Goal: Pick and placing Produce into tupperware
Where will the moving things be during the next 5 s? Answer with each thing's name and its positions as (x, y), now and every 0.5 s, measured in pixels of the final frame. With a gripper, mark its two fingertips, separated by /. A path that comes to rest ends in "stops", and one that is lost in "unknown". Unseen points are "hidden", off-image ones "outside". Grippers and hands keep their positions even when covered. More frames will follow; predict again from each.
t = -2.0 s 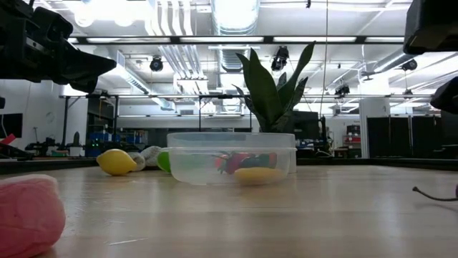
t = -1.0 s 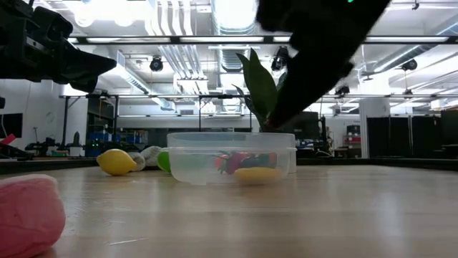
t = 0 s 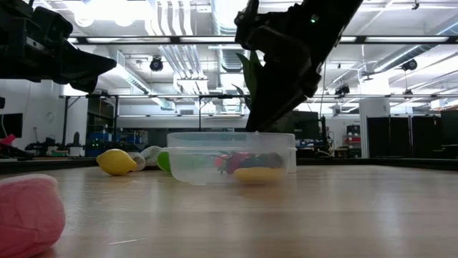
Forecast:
robot's left gripper: (113, 67)/(113, 67) (113, 68)/(113, 68) (113, 67)/(113, 67) (113, 67)/(113, 67) (115, 69)/(115, 69) (116, 70)/(116, 70) (118, 62)/(118, 62) (120, 53)/(118, 52) (136, 50)/(129, 40) (140, 82)/(135, 75) (131, 129)/(121, 133)
robot's right gripper: (251, 129)/(258, 129) (220, 85)/(227, 89) outside outside (322, 15)/(319, 18) (356, 11)/(352, 14) (364, 39)/(360, 41) (363, 39)/(359, 42) (363, 42)/(359, 44) (363, 46)/(359, 48) (363, 49)/(359, 51)

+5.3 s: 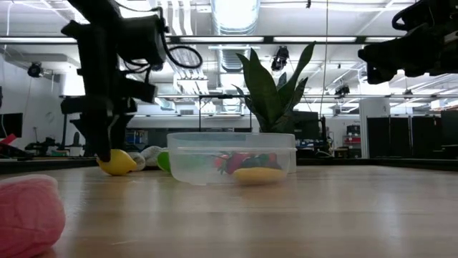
yellow lemon: (116, 162) (116, 162) (116, 162) (116, 162) (115, 162) (129, 144) (151, 141) (175, 144) (198, 146) (205, 156) (207, 158)
clear plastic tupperware: (230, 158) (230, 158) (230, 158) (230, 158) (230, 158) (230, 158) (228, 158) (224, 158) (221, 158) stops
robot's left gripper: (124, 150)/(112, 158) (120, 165)/(106, 175) (129, 161)/(114, 171) (128, 169)/(113, 180) (125, 172)/(116, 178) (137, 149)/(129, 154) (178, 108)/(171, 110) (210, 124)/(201, 129) (214, 152)/(204, 158) (219, 135)/(204, 144) (212, 88)/(202, 94)

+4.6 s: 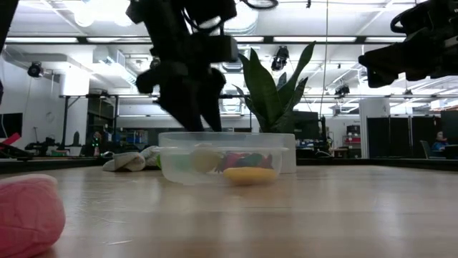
light green pear: (175, 159) (175, 159) (175, 159) (175, 159) (175, 159) (175, 159) (174, 159) (172, 158) (176, 120) (190, 104) (198, 119)
robot's left gripper: (220, 126)/(205, 134) (211, 83)/(201, 89) (196, 98)/(190, 104) (187, 121)/(182, 123) (183, 152)/(177, 155) (182, 166)/(175, 172) (182, 166)/(177, 170) (174, 157)/(170, 161) (178, 120)/(173, 123) (200, 107)/(191, 108) (207, 138)/(193, 142)

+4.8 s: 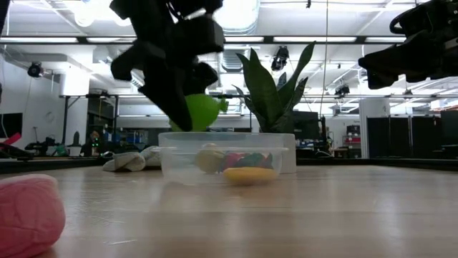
light green pear: (195, 113) (201, 127) (201, 147) (196, 156) (184, 157) stops
robot's left gripper: (206, 124)/(194, 127) (207, 140)/(193, 145) (211, 137)/(194, 142) (208, 109)/(191, 114) (180, 33)/(169, 32) outside outside outside outside outside outside
robot's right gripper: (363, 61)/(359, 63) (361, 62)/(358, 64) (362, 62)/(358, 64) (361, 62)/(358, 64) (362, 62)/(358, 64) (361, 58)/(357, 60) (360, 52)/(356, 53) stops

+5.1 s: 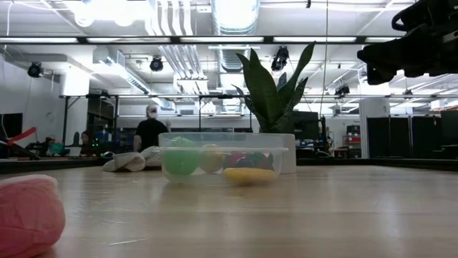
long green toy vegetable: hidden hidden hidden hidden hidden hidden (54, 49) (114, 44) (189, 39) (205, 82) (214, 92)
robot's left gripper: outside outside outside outside outside outside (55, 88)/(60, 93) (130, 36)/(139, 39) (203, 40)/(209, 44) (215, 93)/(217, 96) (225, 103)/(228, 101)

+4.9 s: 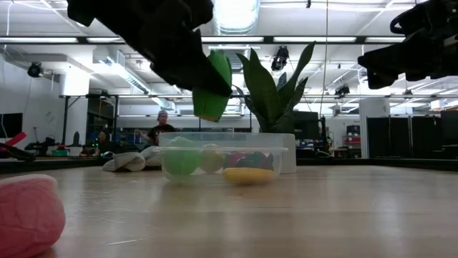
long green toy vegetable: (213, 86) (219, 116) (226, 137) (233, 153) stops
robot's left gripper: (227, 94)/(229, 91) (235, 134)/(237, 135) (237, 122)/(243, 118) (235, 58)/(234, 28) (210, 36)/outside (166, 8)/outside (114, 87)/outside (87, 146)/(79, 113) (53, 206)/(36, 209) (48, 233)/(31, 255) (55, 237)/(44, 256)

